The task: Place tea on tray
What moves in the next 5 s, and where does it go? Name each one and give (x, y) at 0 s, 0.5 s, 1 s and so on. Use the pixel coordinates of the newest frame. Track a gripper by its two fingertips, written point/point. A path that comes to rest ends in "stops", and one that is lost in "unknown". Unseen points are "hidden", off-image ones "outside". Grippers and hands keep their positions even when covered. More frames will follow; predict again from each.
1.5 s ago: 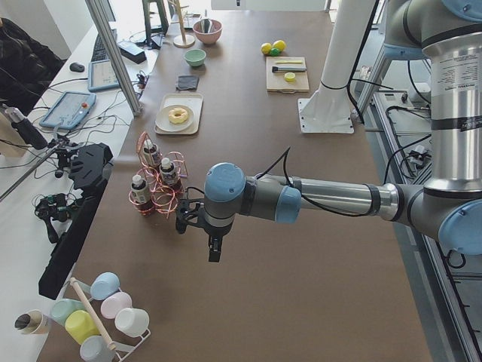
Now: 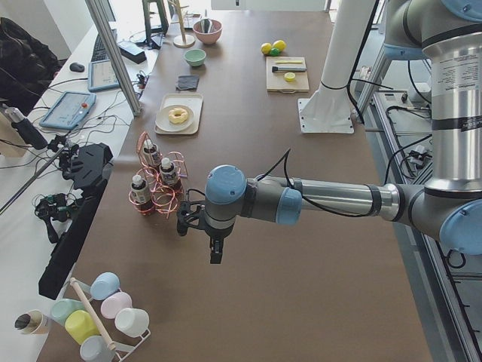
robot's left gripper: (215, 258)/(216, 230) (215, 259)/(217, 231) (215, 258)/(217, 230) (215, 258)/(217, 230) (214, 253)/(217, 226) (202, 223)/(210, 199) (182, 182)/(196, 163) (173, 164)/(186, 148) (167, 161)/(177, 145) (162, 168)/(172, 152) (159, 168)/(167, 155)

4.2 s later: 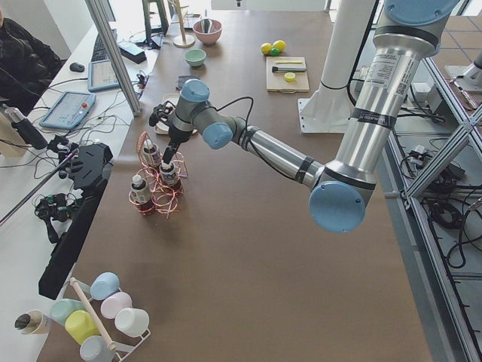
tea bottle with white cap: (170, 178) (170, 178) (170, 178) (170, 178) (170, 177) (168, 172) (165, 165) (160, 156) (167, 144) (186, 131) (203, 116)
robot's left gripper: (166, 164)/(176, 148) (160, 169)/(169, 153) (160, 168)/(167, 155) (160, 169)/(167, 156) (161, 169)/(167, 159) (161, 165)/(165, 159) (157, 154)/(160, 148) (143, 142)/(147, 135) (154, 128)/(158, 121) (181, 112)/(184, 106) (199, 96)/(201, 90)

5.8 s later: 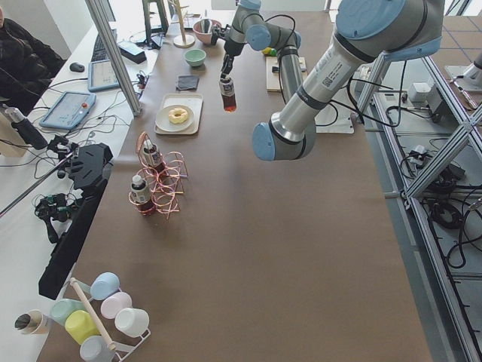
tea bottle with white cap: (227, 94) (232, 96) (237, 99) (239, 100) stops
robot's left gripper: (221, 79)/(221, 75) (232, 82)/(232, 78) (235, 86)/(235, 81) (235, 88)/(236, 84) (236, 90)/(236, 81) (227, 88)/(230, 77) (203, 116)/(208, 104) (197, 144)/(202, 131) (192, 185)/(197, 169) (189, 214)/(193, 195) (190, 232)/(192, 210)
robot's right gripper: (237, 9)/(238, 4) (236, 9)/(237, 3) (236, 9)/(237, 3) (236, 9)/(237, 4) (236, 9)/(237, 3) (234, 8)/(235, 3) (226, 9)/(227, 3) (215, 19)/(217, 13) (217, 32)/(220, 27) (224, 49)/(229, 42) (235, 65)/(239, 57)

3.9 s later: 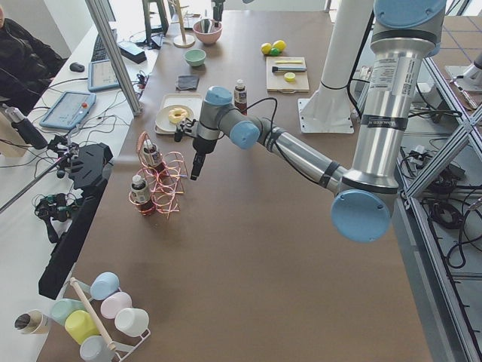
tea bottle with white cap: (240, 101) (240, 101) (240, 101) (240, 101) (240, 101) (240, 101) (240, 100) (238, 97) (228, 93) (210, 87) (192, 81)
robot's left gripper: (193, 177)/(197, 162) (189, 209)/(193, 190) (189, 228)/(192, 207) (196, 246)/(200, 222) (199, 249)/(202, 223) (198, 248)/(201, 222) (198, 247)/(201, 222) (198, 248)/(201, 222) (198, 247)/(200, 221) (196, 245)/(199, 219) (194, 243)/(197, 218)
robot's right gripper: (216, 30)/(219, 24) (222, 44)/(226, 38) (234, 61)/(238, 53) (237, 74)/(241, 65) (233, 88)/(237, 79) (235, 90)/(238, 81) (235, 90)/(238, 81) (236, 88)/(237, 85) (228, 76)/(229, 72) (204, 61)/(206, 58) (180, 62)/(182, 59)

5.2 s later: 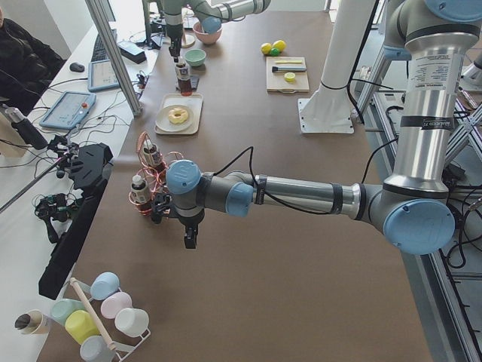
robot's right gripper: (177, 64)/(178, 61) (174, 70)/(175, 67) (172, 74)/(174, 70) (172, 75)/(174, 69) (176, 67)/(180, 59) (200, 48)/(203, 38) (219, 25)/(218, 13) (228, 14)/(226, 7) (232, 12)/(231, 7) stops

